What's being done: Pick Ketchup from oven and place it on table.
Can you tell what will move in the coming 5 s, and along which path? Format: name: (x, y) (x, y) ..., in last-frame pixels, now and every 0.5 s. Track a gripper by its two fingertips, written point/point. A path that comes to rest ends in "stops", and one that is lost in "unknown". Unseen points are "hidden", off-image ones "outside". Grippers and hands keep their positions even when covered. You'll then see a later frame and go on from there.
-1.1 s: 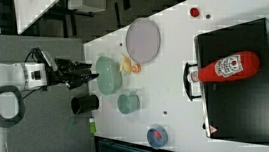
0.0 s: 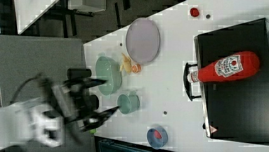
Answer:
red plush ketchup bottle: (227, 68) (227, 68) (227, 68) (228, 70) (229, 71) (208, 72) (183, 73) (142, 72) (92, 70) (128, 76) (149, 81)
black robot gripper: (108, 81)/(119, 107) (167, 77)/(174, 107) (212, 73)/(216, 104) (216, 68)/(218, 93) (219, 62)/(220, 82) (199, 60)/(201, 82) (176, 59)/(178, 85) (137, 63)/(143, 85) (87, 69)/(99, 82) (122, 74)/(132, 86) (136, 75)/(145, 88)

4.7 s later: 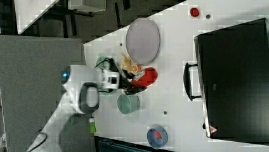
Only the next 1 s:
red plush ketchup bottle: (144, 79) (153, 83) (162, 88)
black robot gripper: (137, 76)/(147, 88) (135, 75)/(144, 88) (132, 73)/(141, 88)

